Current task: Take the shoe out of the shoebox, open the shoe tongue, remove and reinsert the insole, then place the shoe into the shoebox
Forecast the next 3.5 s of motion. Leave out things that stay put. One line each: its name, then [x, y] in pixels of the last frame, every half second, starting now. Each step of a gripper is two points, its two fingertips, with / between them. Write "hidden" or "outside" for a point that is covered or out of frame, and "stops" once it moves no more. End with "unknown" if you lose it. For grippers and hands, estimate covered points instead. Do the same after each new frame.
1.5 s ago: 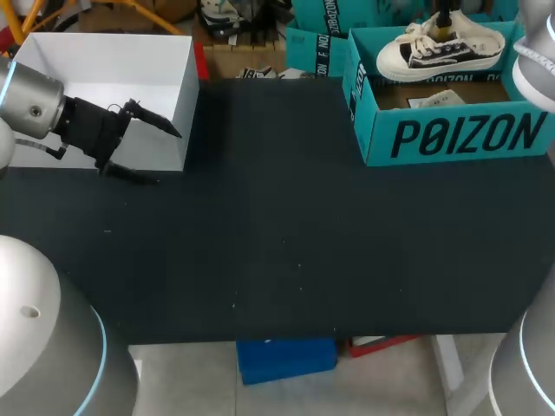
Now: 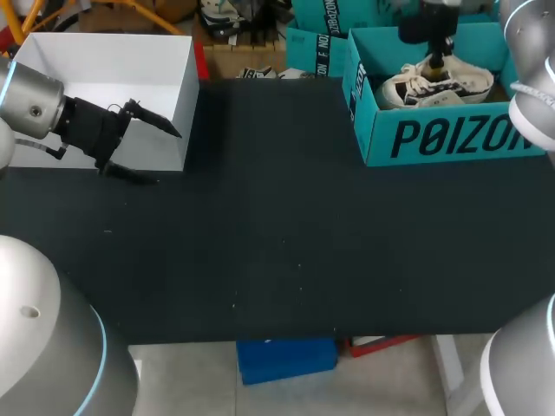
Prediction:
robot's right gripper: [432, 72]/[432, 72] [432, 76]/[431, 76] [440, 75]/[432, 63] [454, 57]/[444, 38] [453, 40]/[455, 23] [429, 16]/[451, 6] [417, 26]/[451, 20] [414, 49]/[452, 31]

